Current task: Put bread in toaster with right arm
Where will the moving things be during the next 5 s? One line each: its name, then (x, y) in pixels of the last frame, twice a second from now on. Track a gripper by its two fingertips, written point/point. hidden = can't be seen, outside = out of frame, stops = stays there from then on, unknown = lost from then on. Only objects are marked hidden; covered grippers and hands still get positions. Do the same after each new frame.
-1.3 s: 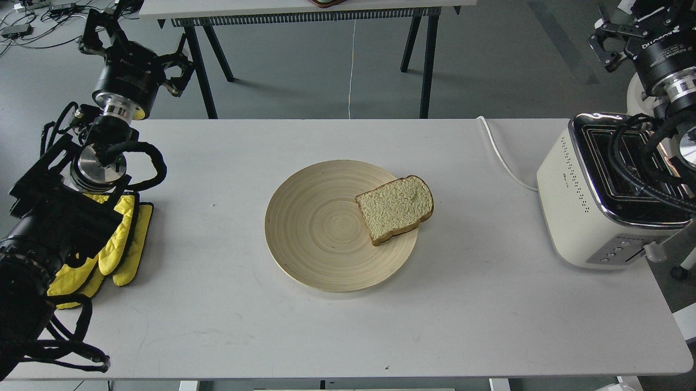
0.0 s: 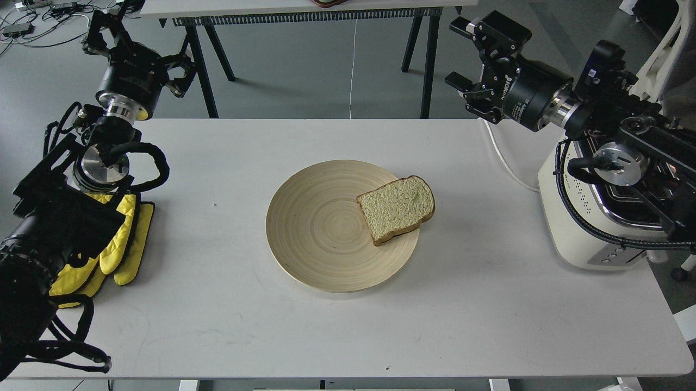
slice of bread: (396, 209) (396, 209) (396, 209) (393, 209) (400, 198) (443, 130) (535, 58) (609, 81) (632, 114) (641, 132) (650, 134)
right gripper: (454, 24)/(448, 78) (425, 107)/(435, 133) (407, 160)/(412, 167) (413, 179)/(416, 187) (423, 169)/(423, 174) (469, 97)/(469, 103) (564, 19)/(565, 28) (638, 40)/(639, 54) (661, 74)/(662, 89) (674, 94)/(675, 109) (682, 95)/(683, 111)

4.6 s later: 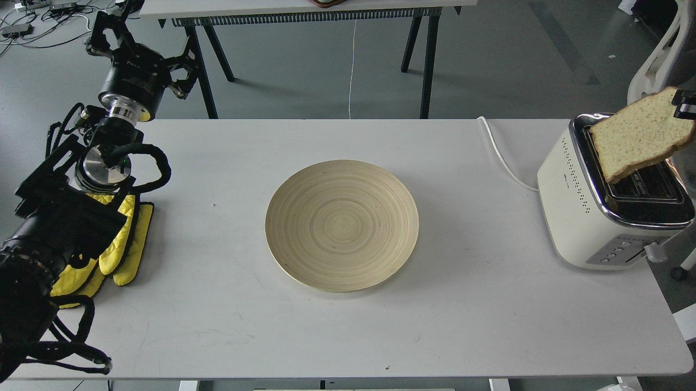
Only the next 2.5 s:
slice of bread: (642, 134) (651, 134) (649, 141) (636, 148) (624, 153) (621, 156)
right gripper: (674, 97)/(675, 112) (683, 95)/(684, 111) (677, 103)/(677, 119) (651, 108)/(652, 121) (637, 46)/(640, 57) (645, 9)/(658, 24)

